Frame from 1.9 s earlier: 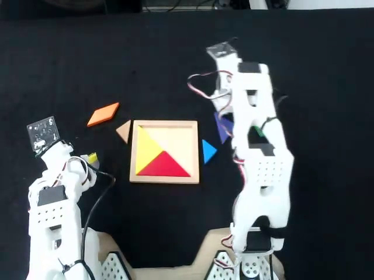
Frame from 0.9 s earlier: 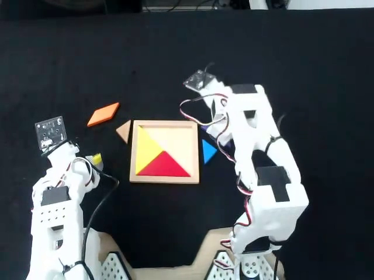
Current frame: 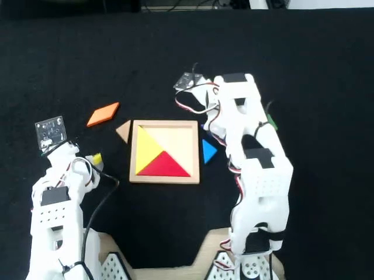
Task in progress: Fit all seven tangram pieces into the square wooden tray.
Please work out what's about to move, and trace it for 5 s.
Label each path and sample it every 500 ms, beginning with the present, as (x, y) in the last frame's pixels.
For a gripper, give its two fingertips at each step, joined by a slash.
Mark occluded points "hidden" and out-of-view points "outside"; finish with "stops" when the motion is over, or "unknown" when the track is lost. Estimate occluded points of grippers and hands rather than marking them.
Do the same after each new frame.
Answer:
purple triangle: (219, 131) (218, 132) (216, 132) (203, 129) (189, 127) (185, 134) (184, 138) (184, 140) (182, 141) stops
right gripper: (219, 138)/(227, 124) (219, 138)/(225, 124) (217, 139)/(223, 125) (205, 136)/(210, 122) (192, 134)/(198, 120) (186, 140)/(192, 127) (183, 144)/(191, 131) (182, 140)/(190, 130) (179, 133)/(187, 126) (181, 132)/(189, 126) (186, 134)/(193, 128)

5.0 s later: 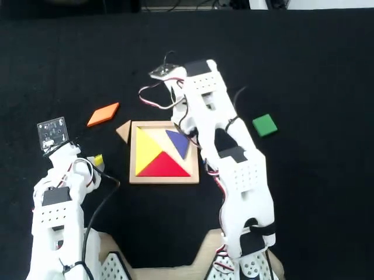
purple triangle: (180, 142) (180, 139) (182, 135) stops
left gripper: (81, 166)/(99, 159) (81, 166)/(99, 159) (81, 166)/(99, 159) (81, 166)/(99, 159) (81, 166)/(99, 159) (79, 167)/(98, 161) (77, 129)/(99, 126) (84, 117)/(101, 121) (94, 112)/(104, 121) (100, 108)/(106, 121) (103, 115)/(108, 128)
right gripper: (186, 134)/(193, 128) (171, 146)/(178, 140) (176, 140)/(183, 135) (179, 128)/(186, 123) (223, 126)/(230, 121) (239, 143)/(247, 141) stops

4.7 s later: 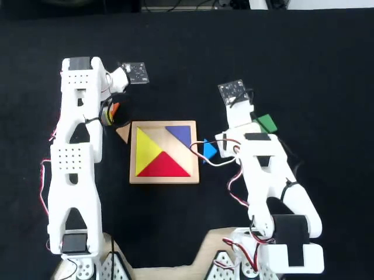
purple triangle: (182, 134) (182, 134) (182, 134) (182, 134) hidden hidden hidden hidden (186, 139) (191, 141) hidden
orange parallelogram: (103, 114) (106, 125) (109, 137) (149, 150) (172, 155) (178, 154) (183, 154) (186, 159) (188, 163) (193, 166) (198, 167)
square wooden tray: (164, 152) (164, 152) (164, 152) (164, 152) (164, 152) (164, 152) (164, 152) (165, 153) (167, 156) (171, 158) (176, 160)
small blue triangle: (208, 151) (208, 151) (208, 151) (208, 151) (208, 151) (208, 151) (208, 151) (208, 151) (208, 151) (210, 152) (215, 154)
large yellow triangle: (146, 151) (146, 151) (146, 151) (146, 151) hidden hidden hidden (146, 152) (148, 154) (153, 155) hidden
large red triangle: (163, 167) (163, 167) (163, 167) (163, 167) (163, 167) (163, 167) (163, 167) (163, 168) (165, 172) (170, 174) (175, 175)
left gripper: (102, 108)/(106, 121) (104, 119)/(110, 132) (106, 130)/(113, 142) (144, 146)/(155, 149) (166, 153)/(180, 152) (172, 154)/(185, 152) (177, 155)/(190, 153) (179, 158)/(192, 157) (181, 161)/(194, 160) (185, 162)/(198, 161) (185, 152)/(206, 150)
right gripper: (241, 145)/(249, 142) (241, 144)/(249, 142) (242, 144)/(250, 142) (260, 142)/(268, 141) (270, 140)/(278, 140) stops

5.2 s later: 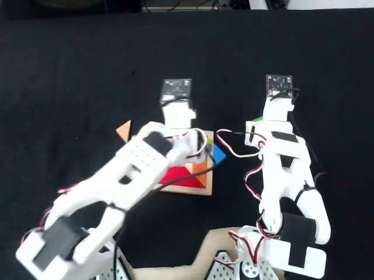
purple triangle: hidden hidden (197, 142) (193, 141) (191, 142) hidden hidden hidden (183, 122) stops
orange parallelogram: (200, 168) (200, 168) (199, 167) (197, 165) (196, 165) (196, 165) hidden hidden (188, 144) stops
square wooden tray: (178, 160) (178, 160) (178, 161) (176, 161) (175, 161) (175, 162) (170, 153) (168, 145) (168, 141) stops
large yellow triangle: hidden hidden (160, 158) (157, 160) (155, 161) (155, 162) (151, 154) (149, 146) (148, 142) stops
large red triangle: (177, 176) (177, 176) (177, 176) (176, 177) (175, 177) (175, 177) (172, 168) (169, 160) (169, 156) stops
left gripper: (185, 148)/(209, 144) (124, 152)/(147, 147) (86, 156)/(107, 149) (84, 160)/(99, 151) (83, 160)/(97, 151) (78, 161)/(91, 151) stops
right gripper: (271, 139)/(279, 139) (254, 137)/(262, 135) (237, 134)/(245, 132) (219, 132)/(227, 129) (192, 134)/(200, 130) (174, 145)/(180, 140) (163, 138)/(169, 133) (157, 131)/(164, 127) (155, 124)/(162, 119) (186, 113)/(193, 108) (244, 120)/(251, 115)

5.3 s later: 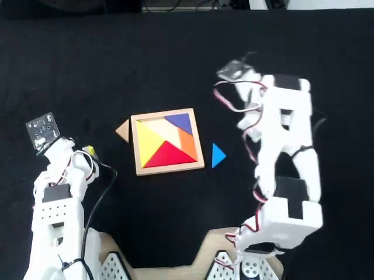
purple triangle: (182, 122) hidden (182, 122) (183, 122) (185, 123) (194, 125) stops
orange parallelogram: (188, 144) (188, 144) hidden hidden (189, 145) (196, 149) stops
square wooden tray: (167, 142) (167, 142) (167, 142) (168, 142) (169, 142) (175, 142) stops
large yellow triangle: (147, 143) (147, 143) (147, 143) (148, 143) (150, 142) (157, 141) stops
left gripper: (78, 162)/(92, 150) (55, 170)/(68, 159) (43, 195)/(55, 185) (41, 199)/(53, 190) stops
right gripper: (258, 136)/(265, 131) (181, 129)/(189, 124) (131, 130)/(143, 124) (120, 133)/(134, 127) (119, 135)/(135, 129) (120, 133)/(143, 126) (118, 136)/(140, 129) (119, 137)/(140, 130) (117, 141)/(134, 134) (117, 141)/(131, 135) (119, 140)/(131, 134)

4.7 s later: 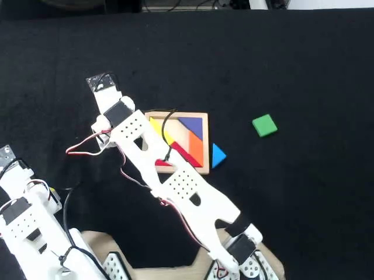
right gripper: (119, 140)/(132, 134) (119, 139)/(130, 134) (120, 138)/(130, 132) (117, 134)/(127, 129) (124, 133)/(135, 128) (147, 134)/(158, 132) (170, 136)/(181, 136) (180, 138)/(191, 138) (180, 138)/(192, 139) (179, 137)/(191, 136) (176, 134)/(189, 131)

